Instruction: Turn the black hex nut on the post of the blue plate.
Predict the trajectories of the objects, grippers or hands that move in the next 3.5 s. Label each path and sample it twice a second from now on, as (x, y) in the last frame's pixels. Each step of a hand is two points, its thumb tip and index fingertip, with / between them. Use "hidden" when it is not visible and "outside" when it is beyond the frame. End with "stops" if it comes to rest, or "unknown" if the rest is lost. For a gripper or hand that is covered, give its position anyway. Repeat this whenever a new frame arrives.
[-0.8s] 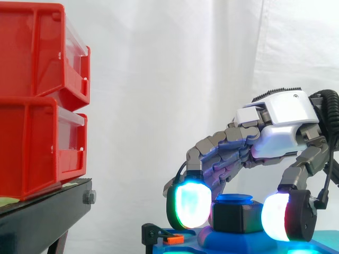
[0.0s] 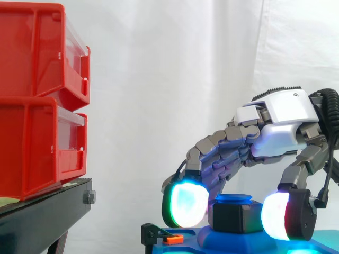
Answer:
five-fingered robot hand: (279, 234)/(186, 222) (291, 192)/(193, 186) (308, 138)/(209, 137) (338, 69)/(256, 68) (338, 128)/(289, 122) (338, 132)/(291, 126) stops

